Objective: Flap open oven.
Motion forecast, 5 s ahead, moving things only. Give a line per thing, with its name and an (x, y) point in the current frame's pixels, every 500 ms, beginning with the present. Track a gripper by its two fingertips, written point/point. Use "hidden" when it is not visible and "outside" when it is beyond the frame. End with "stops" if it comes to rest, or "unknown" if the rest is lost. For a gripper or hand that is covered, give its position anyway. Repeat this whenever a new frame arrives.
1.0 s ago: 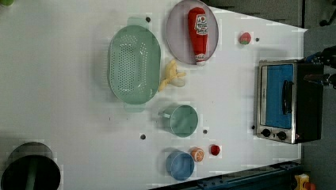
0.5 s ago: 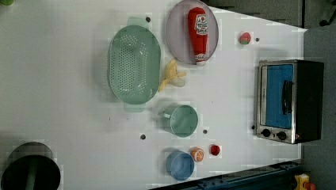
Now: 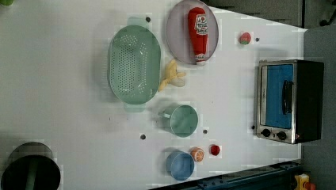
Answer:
blue toaster oven door: (278, 97) (278, 97) (278, 97) (278, 97) (278, 97) (278, 97) (278, 97) (278, 97) (276, 97) (270, 97) (259, 96)
robot gripper: outside (311, 122)/(313, 120) (314, 117)/(315, 115) (312, 109)/(312, 108) (303, 103)/(301, 102) (298, 101)/(294, 100) (293, 101)/(289, 100) (289, 100)/(284, 99) (282, 97)/(279, 97) (267, 95)/(265, 96) (242, 95)/(246, 96)

